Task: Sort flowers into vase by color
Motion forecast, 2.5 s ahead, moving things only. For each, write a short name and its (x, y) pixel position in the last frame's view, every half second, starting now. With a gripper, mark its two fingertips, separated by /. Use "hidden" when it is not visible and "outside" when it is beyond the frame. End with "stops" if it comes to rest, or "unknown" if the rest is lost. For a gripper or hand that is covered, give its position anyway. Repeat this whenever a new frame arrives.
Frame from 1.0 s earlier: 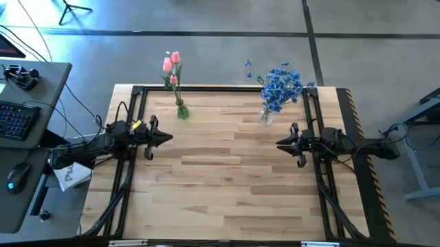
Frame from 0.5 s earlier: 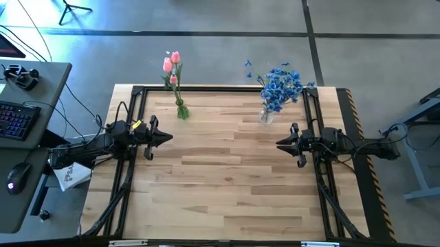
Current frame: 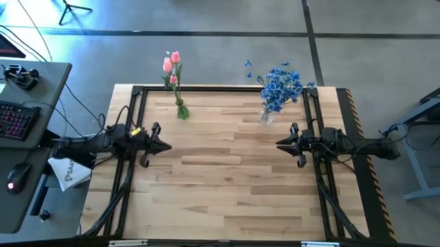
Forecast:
robot's left gripper: (172, 147)/(172, 147) (169, 158)/(169, 158) stops

